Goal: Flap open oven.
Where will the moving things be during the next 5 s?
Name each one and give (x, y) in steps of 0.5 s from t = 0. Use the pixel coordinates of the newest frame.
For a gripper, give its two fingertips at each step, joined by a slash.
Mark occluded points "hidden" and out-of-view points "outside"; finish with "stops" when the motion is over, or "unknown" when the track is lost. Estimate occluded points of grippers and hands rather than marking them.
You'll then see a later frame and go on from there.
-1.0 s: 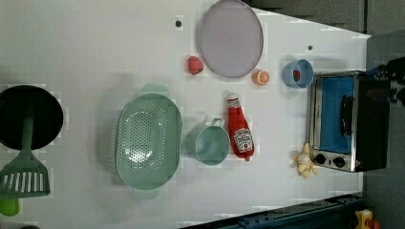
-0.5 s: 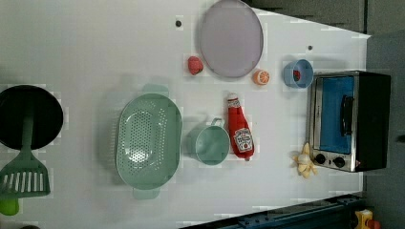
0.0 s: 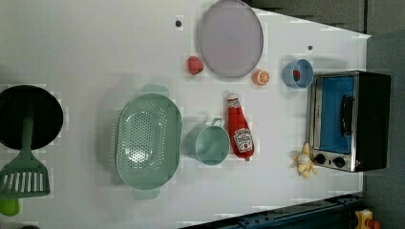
blue toaster oven door: (336, 114) (336, 114) (336, 114) (336, 114) (336, 114) (336, 114) (336, 114) (335, 114) (333, 114) (320, 114) (309, 114)
robot gripper: outside (382, 150)/(378, 146) (380, 132)/(376, 129) (373, 131)/(369, 129) (365, 125)/(360, 123) (358, 122)/(352, 121) (351, 120)/(344, 119) (346, 118)/(340, 117) (340, 117)/(334, 116) (316, 115)/(311, 114) (299, 113)/(294, 113)

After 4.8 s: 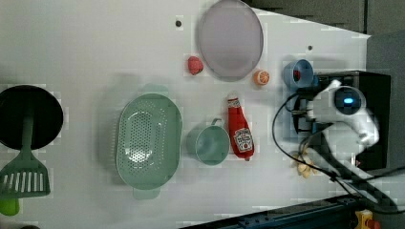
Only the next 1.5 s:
blue toaster oven door: (311, 114) (307, 114) (302, 114) (299, 114)
robot gripper: (301, 113)/(296, 113) (295, 113)/(291, 113) (290, 113)/(286, 113) (287, 113)/(283, 113)

